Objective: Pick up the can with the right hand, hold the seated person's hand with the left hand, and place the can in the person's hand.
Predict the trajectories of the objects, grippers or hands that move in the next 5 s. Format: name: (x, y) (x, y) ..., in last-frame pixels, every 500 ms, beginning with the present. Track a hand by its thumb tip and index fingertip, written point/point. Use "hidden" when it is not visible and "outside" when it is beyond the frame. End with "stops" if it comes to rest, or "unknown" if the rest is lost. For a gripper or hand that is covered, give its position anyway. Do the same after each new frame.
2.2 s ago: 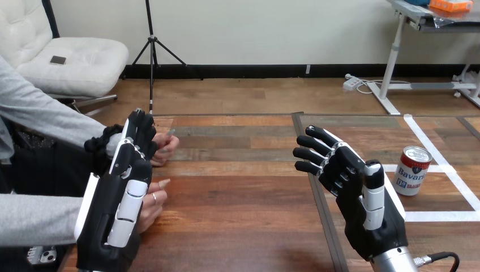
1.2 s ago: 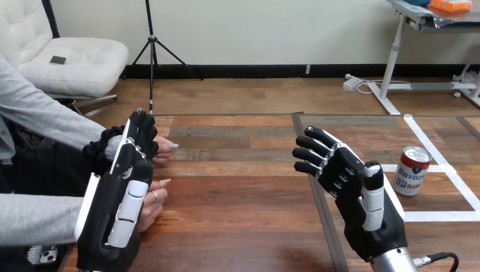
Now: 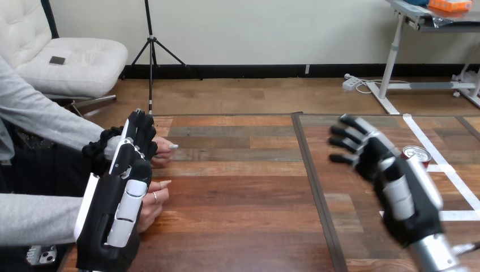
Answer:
right robot hand: (384, 156)/(341, 118) (408, 136)/(367, 98) (424, 122)/(386, 89) (424, 122)/(410, 86) (415, 126)/(435, 87) (407, 138)/(449, 89) (405, 143)/(451, 94) (410, 143)/(455, 100) (416, 142)/(459, 105) (416, 149)/(456, 119) (412, 158)/(449, 132)

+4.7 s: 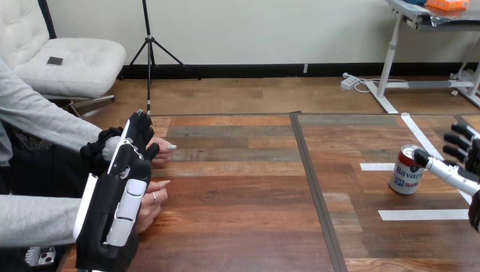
red and white Bavaria can: (410, 171) (410, 171) (410, 171) (408, 170) (403, 168) (401, 168) (399, 167) (397, 167) (397, 167) (393, 170) (389, 173)
left robot hand: (143, 160)/(140, 111) (145, 161)/(143, 112) (145, 162)/(145, 112) (146, 163)/(146, 112) (147, 163)/(147, 113) (149, 164)/(149, 113) stops
right robot hand: (414, 154)/(452, 127) (411, 160)/(447, 136) (403, 161)/(439, 137) (394, 158)/(431, 135) (389, 156)/(425, 136) (381, 160)/(418, 142) (379, 158)/(416, 140) (377, 159)/(414, 138) (374, 163)/(413, 139) (375, 165)/(407, 143) (375, 167)/(402, 147)

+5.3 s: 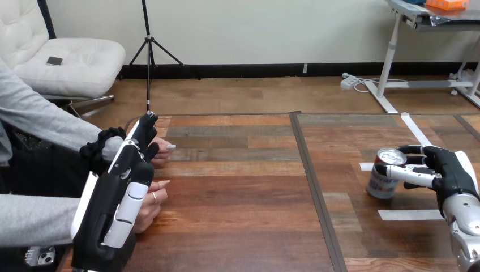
red and white Bavaria can: (386, 174) (383, 177) (383, 178) (382, 179) (381, 179) (382, 177) (382, 172) (380, 165) (377, 158) (373, 151) (371, 145)
left robot hand: (145, 163)/(152, 113) (144, 162)/(152, 113) (140, 160)/(150, 112) (137, 158)/(148, 111) (135, 155)/(146, 108) (135, 154)/(145, 106) (137, 155)/(148, 108) (139, 157)/(150, 108) (139, 157)/(150, 109) (140, 157)/(152, 110) (168, 170)/(168, 122)
right robot hand: (375, 168)/(398, 150) (373, 171)/(394, 153) (372, 171)/(393, 153) (372, 170)/(393, 153) (371, 170)/(392, 153) (372, 169)/(393, 151) (371, 163)/(394, 146) (370, 157)/(391, 140) (367, 151)/(388, 132) (362, 146)/(384, 124) (360, 140)/(381, 118)

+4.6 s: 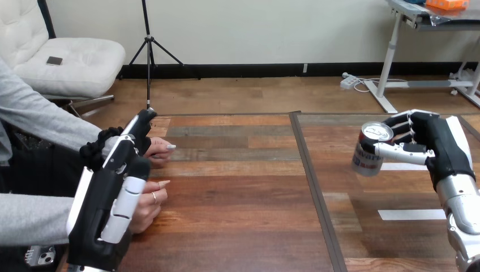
left robot hand: (142, 158)/(154, 110) (174, 174)/(171, 125) (186, 195)/(172, 134) (192, 213)/(170, 140) (179, 216)/(157, 135) (171, 210)/(153, 125) (162, 208)/(148, 121) (151, 221)/(142, 136) (142, 229)/(138, 151) (138, 233)/(136, 159) (133, 239)/(132, 167)
right robot hand: (361, 145)/(383, 122) (359, 139)/(381, 116) (358, 138)/(379, 115) (357, 137)/(378, 114) stops

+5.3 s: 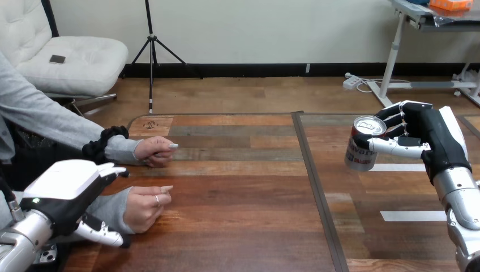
left robot hand: (129, 243)/(128, 174) (126, 247)/(124, 178) (124, 247)/(123, 177) (121, 245)/(119, 176) (115, 242)/(113, 175) (107, 241)/(103, 180) (103, 241)/(99, 185) (102, 242)/(104, 190) stops
human hand (with ring) on the left: (171, 188)/(169, 198) (172, 187)/(170, 197) (173, 188)/(171, 198) (175, 188)/(172, 199) (176, 189)/(173, 200) (175, 190)/(173, 201) (175, 190)/(173, 201) (176, 190)/(173, 201) (178, 191)/(174, 201) (179, 192)/(175, 201) (182, 192)/(177, 202)

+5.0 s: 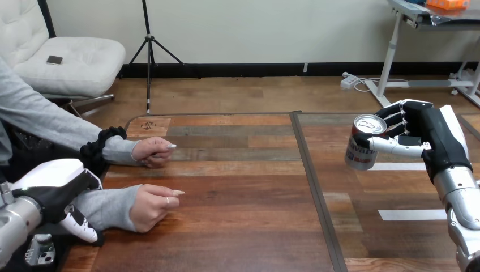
left robot hand: (103, 242)/(102, 191) (103, 242)/(105, 187) (104, 239)/(106, 187) (107, 236)/(108, 188) (109, 237)/(109, 190) (109, 237)/(110, 191) (111, 235)/(112, 189) (113, 231)/(114, 185) (115, 222)/(115, 178) (116, 214)/(115, 170) (116, 209)/(115, 165)
human hand (with ring) on the left: (182, 192)/(177, 202) (186, 192)/(181, 201) (187, 192)/(182, 202) (188, 191)/(184, 204) (189, 195)/(189, 208) (189, 197)/(194, 210) (191, 194)/(198, 205) (197, 188)/(201, 199) (201, 181)/(203, 191) (203, 176)/(206, 185) (205, 173)/(209, 182)

